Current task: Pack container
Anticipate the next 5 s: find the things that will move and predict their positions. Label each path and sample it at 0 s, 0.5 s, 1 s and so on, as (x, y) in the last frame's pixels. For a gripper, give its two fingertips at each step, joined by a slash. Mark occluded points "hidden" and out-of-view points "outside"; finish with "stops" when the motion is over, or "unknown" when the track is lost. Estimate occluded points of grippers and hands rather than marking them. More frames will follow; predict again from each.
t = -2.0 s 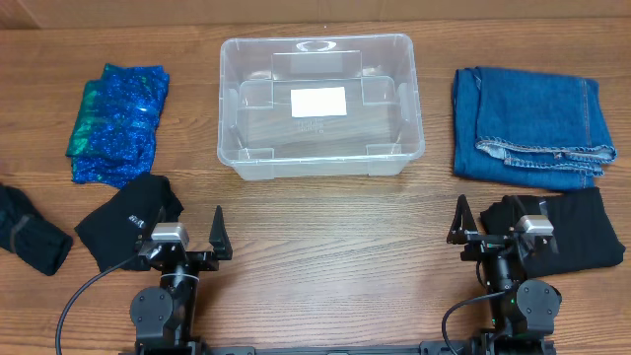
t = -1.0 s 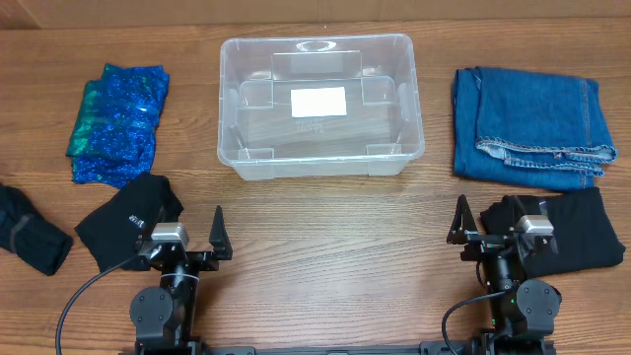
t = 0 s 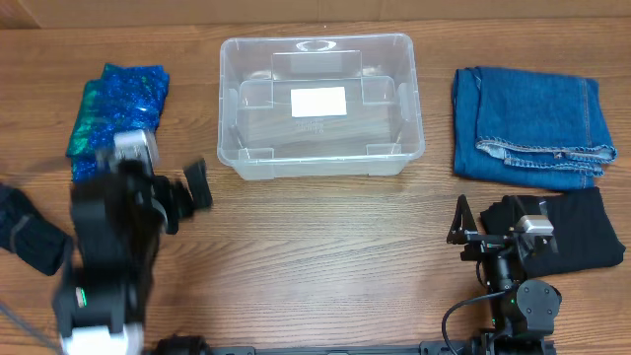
blue-green sequin cloth: (118, 124) (118, 124) (118, 124) (117, 122) (110, 116) (120, 116) (123, 59) (302, 55) (323, 85) (311, 98) (300, 108)
robot's left gripper: (143, 169)/(199, 160) (85, 128)/(138, 117) (103, 109)/(150, 120) (126, 109)/(169, 123) (122, 115)/(148, 122) (145, 117)/(149, 118) (116, 7)/(121, 8) (286, 8)/(288, 13) (291, 49)/(292, 53) (282, 55)/(283, 68) (284, 74)/(289, 105)

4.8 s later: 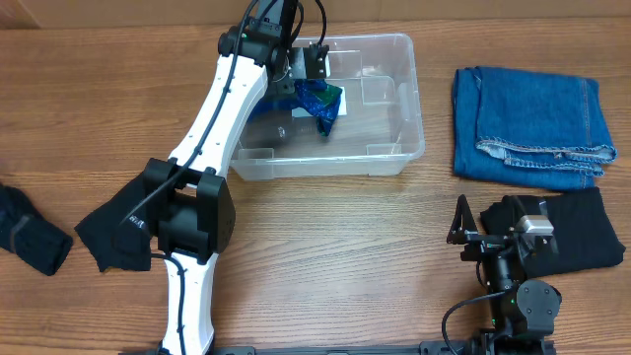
small black folded garment: (129, 222) (129, 222) (129, 222) (129, 222) (129, 222) (129, 222) (144, 206) (164, 184) (175, 117) (251, 109) (271, 124)
robot's left gripper: (280, 55)/(284, 87) (284, 64)/(294, 102) (165, 70)/(219, 95) (75, 141)/(149, 143) (112, 188)/(169, 183) (139, 194)/(186, 185) (153, 196)/(181, 191) (169, 170)/(170, 169) (151, 87)/(152, 87) (254, 72)/(255, 73) (258, 85)/(259, 86)

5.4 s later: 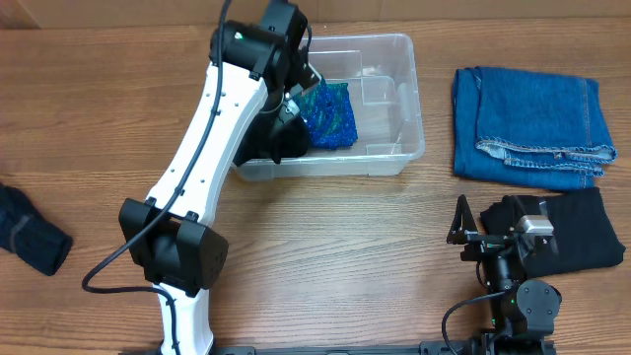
narrow black rolled garment: (28, 229) (28, 229) (28, 229) (28, 229) (28, 229) (28, 229) (28, 229) (28, 229) (30, 227) (71, 164) (208, 103)
robot's left gripper: (266, 117)/(267, 119) (292, 118)/(311, 137) (285, 142)/(285, 142) (280, 152)/(280, 152) (177, 93)/(216, 100) (34, 181)/(78, 154) (6, 237)/(43, 193) (28, 245)/(63, 209) (30, 234)/(51, 212) (80, 184)/(80, 184) (159, 36)/(159, 36)

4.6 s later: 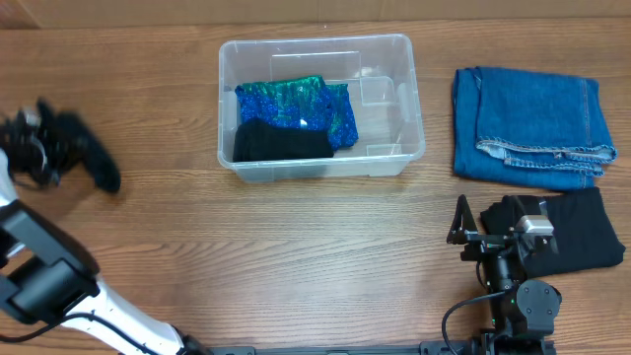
narrow black rolled garment: (81, 148) (240, 92) (368, 57) (369, 102) (369, 111) stops
robot's left gripper: (87, 154)/(87, 154) (213, 17)/(213, 17) (379, 63)/(379, 63) (373, 100)/(373, 100) (358, 109)/(384, 108) (287, 72)/(322, 70) (149, 51)/(209, 48) (58, 87)/(120, 66) stops
robot's right gripper: (463, 198)/(513, 199) (463, 198)/(513, 199) (463, 198)/(513, 199) (463, 198)/(513, 199) (463, 198)/(513, 199) (463, 198)/(513, 199) (463, 198)/(513, 199) (464, 197)/(514, 198) (529, 198)/(577, 220) (553, 221)/(587, 266) (503, 181)/(543, 220)

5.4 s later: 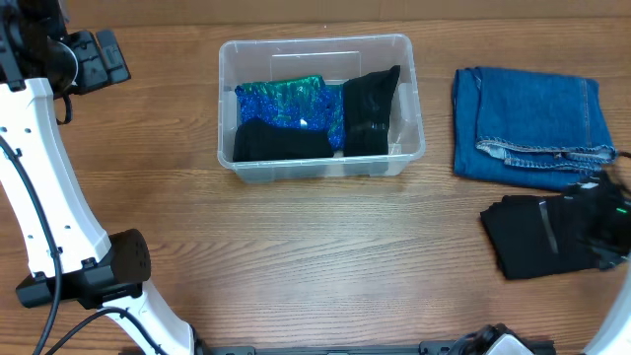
large black folded garment: (552, 233) (552, 233) (552, 233) (551, 233) (550, 232) (538, 203) (520, 156) (484, 111) (392, 92) (318, 81) (292, 62)
robot's right gripper: (571, 192)/(593, 241) (580, 223)/(590, 273) (559, 245)/(569, 292) (558, 249)/(564, 277) (556, 257)/(556, 259) (556, 237)/(556, 239) (578, 177)/(579, 179) (503, 122)/(504, 123) (369, 82)/(370, 83) (333, 80)/(334, 81) (306, 58)/(307, 59)

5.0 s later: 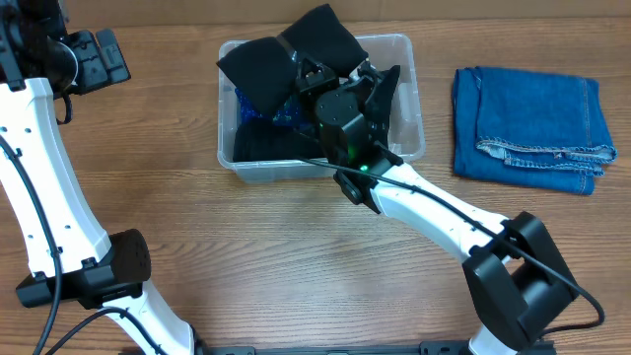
large black folded garment: (292, 62) (288, 73) (285, 85) (281, 93) (282, 96) stops
robot's right gripper: (306, 58)/(307, 59) (300, 70)/(300, 72) (278, 58)/(294, 91) (275, 81)/(311, 106) (299, 109)/(300, 109) (292, 106)/(292, 106) (275, 109)/(275, 109) (275, 124)/(275, 124) (237, 90)/(237, 90) (243, 115)/(243, 115) (229, 99)/(261, 85)

